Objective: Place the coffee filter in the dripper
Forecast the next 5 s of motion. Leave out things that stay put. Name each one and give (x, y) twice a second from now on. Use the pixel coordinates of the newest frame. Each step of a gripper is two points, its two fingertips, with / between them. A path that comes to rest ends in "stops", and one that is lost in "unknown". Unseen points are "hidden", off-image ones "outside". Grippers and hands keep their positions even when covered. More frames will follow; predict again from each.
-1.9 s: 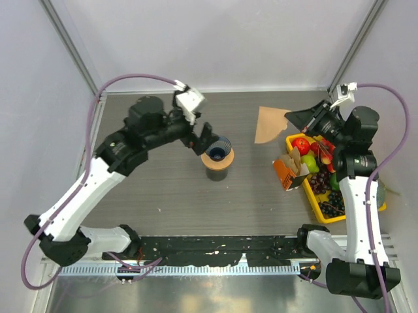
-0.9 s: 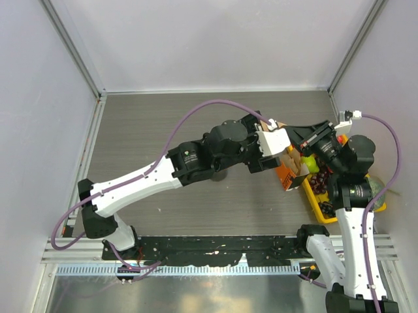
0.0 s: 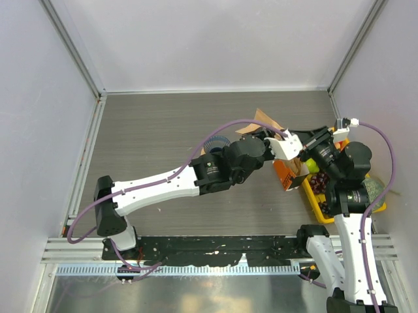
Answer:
brown paper coffee filter: (263, 128) (247, 136) (242, 159) (245, 164) (247, 163) (244, 166) (243, 169) (243, 175) (242, 178) stops
robot's left gripper: (263, 128)/(266, 135) (252, 143)/(252, 144) (238, 161)/(238, 161) (245, 166)/(245, 167) (244, 158)/(245, 168) (245, 159)/(245, 159) (240, 160)/(240, 162) (232, 152)/(233, 164) (234, 160)/(235, 168) (236, 166)/(236, 167) (236, 166)/(236, 167)
robot's right gripper: (281, 131)/(281, 131) (281, 121)/(289, 120) (264, 166)/(272, 137) (257, 166)/(259, 146) (253, 160)/(253, 159) (252, 166)/(252, 165) (251, 166)/(251, 165) (249, 175)/(249, 174) stops

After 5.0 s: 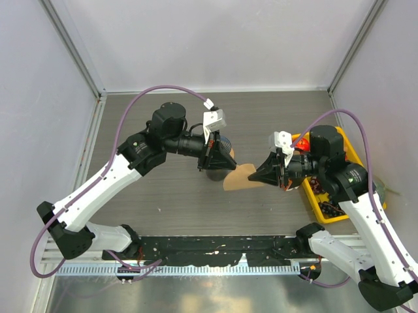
brown paper coffee filter: (242, 178) (242, 179) (241, 179) (240, 179) (238, 175) (237, 177) (234, 174) (232, 172) (219, 165) (205, 162) (198, 161)
robot's left gripper: (236, 166)/(236, 167) (238, 166)/(238, 167) (239, 166)/(239, 172) (240, 172)/(240, 172) (235, 168)/(235, 168) (233, 163)/(234, 172) (235, 167)/(235, 169) (236, 172)/(237, 178) (225, 168)/(225, 168) (208, 166)/(208, 166) (202, 164)/(202, 164)
robot's right gripper: (249, 177)/(249, 176) (249, 179)/(249, 178) (248, 178)/(248, 177) (248, 180)/(248, 177) (248, 182)/(248, 176) (247, 181)/(247, 180) (245, 182)/(245, 181) (243, 180)/(243, 179) (246, 186)/(247, 159) (252, 175)/(260, 145) (250, 176)/(253, 159)

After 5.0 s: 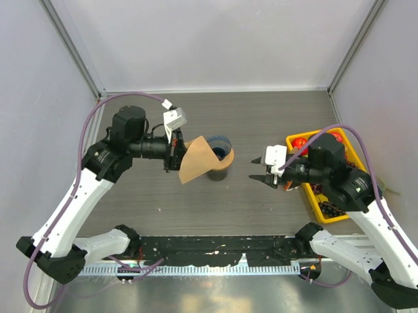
brown paper coffee filter: (197, 160) (203, 179) (201, 186) (200, 185) (197, 186) (197, 183) (196, 174) (195, 165) (193, 157) stops
robot's left gripper: (202, 164)/(202, 164) (207, 182)/(207, 183) (205, 188)/(205, 188) (205, 184)/(205, 188) (205, 182)/(205, 190) (207, 181)/(208, 186) (208, 180)/(208, 182) (206, 167)/(206, 167) (206, 157)/(206, 157) stops
robot's right gripper: (249, 175)/(251, 161) (237, 185)/(236, 169) (219, 188)/(217, 177) (215, 184)/(215, 183) (212, 181)/(212, 181) (211, 179)/(211, 179) (210, 179)/(210, 178) (218, 178)/(219, 150) (213, 169)/(217, 140) (210, 165)/(212, 146) (210, 160)/(211, 151)

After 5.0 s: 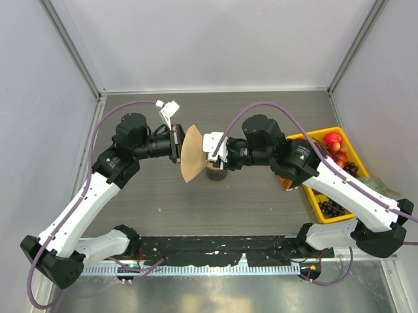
brown paper coffee filter: (193, 154) (195, 155) (195, 157) (194, 159) (194, 163) (195, 162) (196, 159) (197, 156) (197, 158) (198, 164) (198, 164)
robot's left gripper: (208, 154)/(208, 154) (207, 156)/(208, 156) (207, 158)/(207, 158) (206, 159)/(206, 159) (205, 163)/(206, 163) (202, 163)/(203, 165) (202, 165)/(202, 165) (203, 160)/(203, 160) (201, 159)/(202, 160) (196, 158)/(199, 162) (198, 162)/(199, 164)
robot's right gripper: (210, 160)/(211, 151) (212, 161)/(212, 153) (212, 169)/(212, 151) (209, 171)/(209, 153) (209, 168)/(209, 159) (211, 168)/(211, 161) (212, 177)/(211, 150) (208, 173)/(208, 145) (208, 165)/(208, 148) (211, 174)/(210, 162) (208, 175)/(207, 161)

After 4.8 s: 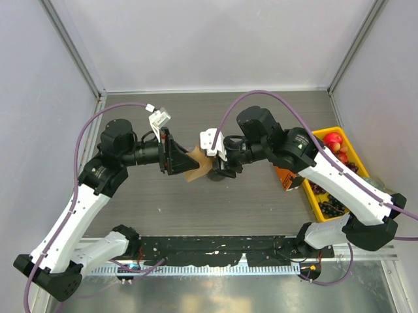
brown paper coffee filter: (198, 164) (199, 162) (198, 158) (199, 159) (199, 158) (199, 158) (199, 159) (199, 160) (198, 160) (198, 157) (199, 155)
robot's right gripper: (209, 173)/(208, 161) (209, 181)/(208, 152) (206, 175)/(208, 146) (211, 173)/(210, 143) (213, 174)/(213, 144) (210, 170)/(210, 147) (211, 173)/(212, 143) (210, 175)/(211, 146) (209, 179)/(209, 148) (208, 173)/(209, 150) (210, 164)/(211, 154)

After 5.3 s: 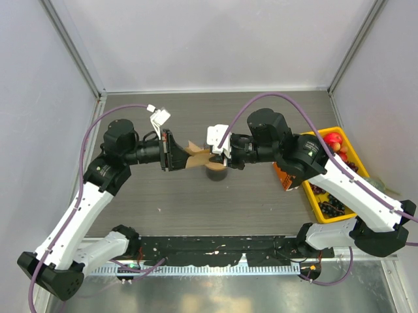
robot's left gripper: (198, 160)/(199, 161) (195, 154)/(199, 158) (198, 157)/(198, 157) (199, 160)/(199, 160) (199, 161)/(199, 161) (198, 161)/(198, 162) (177, 147)/(184, 168) (183, 157)/(188, 184) (188, 157)/(191, 169) (185, 152)/(191, 178) (192, 150)/(196, 165)
robot's right gripper: (210, 160)/(210, 156) (212, 158)/(212, 155) (211, 173)/(214, 142) (211, 179)/(212, 148) (211, 172)/(211, 155) (212, 164)/(212, 159) (214, 163)/(214, 163) (206, 166)/(206, 165) (206, 165)/(206, 164) (207, 165)/(207, 165) (203, 172)/(203, 171)

